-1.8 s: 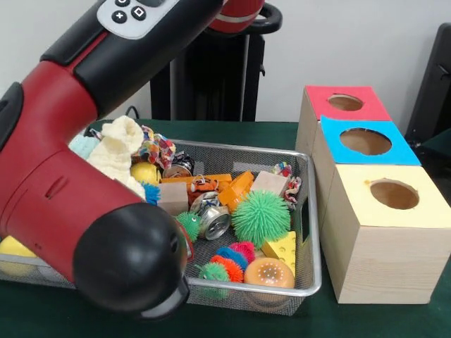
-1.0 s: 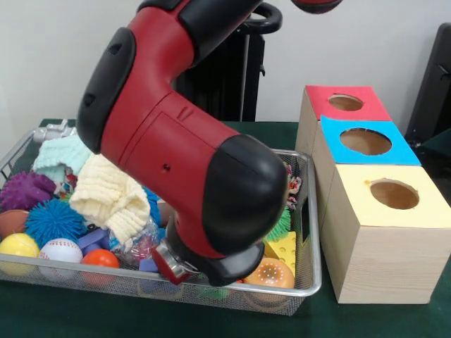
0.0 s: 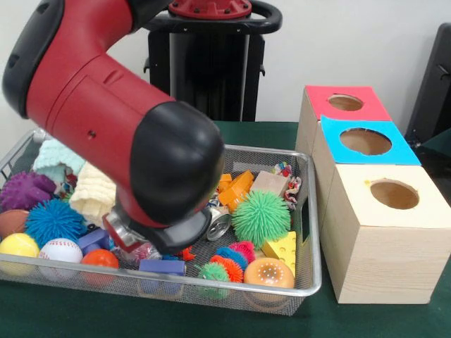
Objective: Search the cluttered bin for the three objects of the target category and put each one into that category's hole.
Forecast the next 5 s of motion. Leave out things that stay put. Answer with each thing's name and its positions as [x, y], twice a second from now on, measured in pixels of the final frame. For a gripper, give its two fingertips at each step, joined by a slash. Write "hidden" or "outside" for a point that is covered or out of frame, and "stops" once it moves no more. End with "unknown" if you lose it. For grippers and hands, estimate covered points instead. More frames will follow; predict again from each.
crushed clear plastic bottle: [137, 244] [137, 244] [137, 244] hidden hidden hidden [154, 234] [149, 231] [147, 232] [143, 233] [137, 235]
purple toy building block: [161, 276] [161, 276] [161, 276] [162, 275] [165, 275] [167, 275] [170, 275] [173, 275] stops
gripper: [125, 237]/[149, 219] [137, 224]/[160, 206] [120, 261]/[143, 243] [112, 265]/[134, 248] [123, 269]/[145, 252] [131, 265]/[152, 248] [151, 246]/[172, 229] [161, 246]/[181, 228] [164, 247]/[184, 229] [169, 235]/[169, 235] [166, 228]/[166, 228]

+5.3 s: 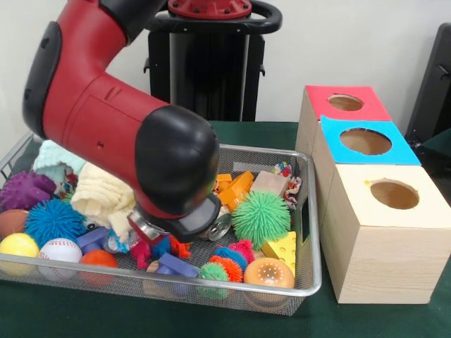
crushed clear plastic bottle: [132, 237] [118, 225] [130, 237] [143, 248] stops
gripper: [162, 222]/[162, 222] [144, 207]/[144, 207] [140, 206]/[140, 206] [158, 207]/[158, 207] [176, 206]/[176, 206] [192, 225]/[192, 225] [169, 263]/[187, 240] [166, 255]/[185, 232] [169, 250]/[187, 227] [132, 260]/[148, 235] [127, 253]/[138, 227]

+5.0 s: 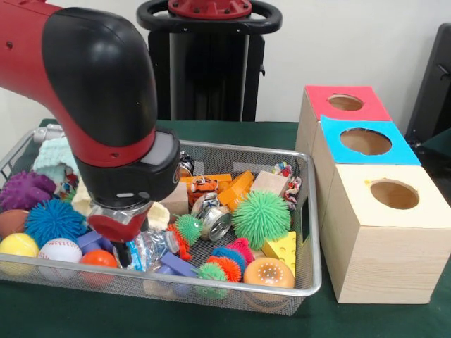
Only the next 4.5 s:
crushed clear plastic bottle: [143, 248] [143, 248] [143, 248] [143, 248] [143, 248] [141, 250] [140, 252] [138, 256] [138, 262] [137, 264]
gripper: [127, 253]/[138, 227] [151, 251]/[160, 225] [178, 239]/[186, 213] [185, 233]/[190, 208] [186, 230]/[189, 205] [170, 230]/[172, 206] [158, 248]/[161, 225] [143, 254]/[148, 231] [146, 266]/[151, 242] [146, 266]/[151, 242]

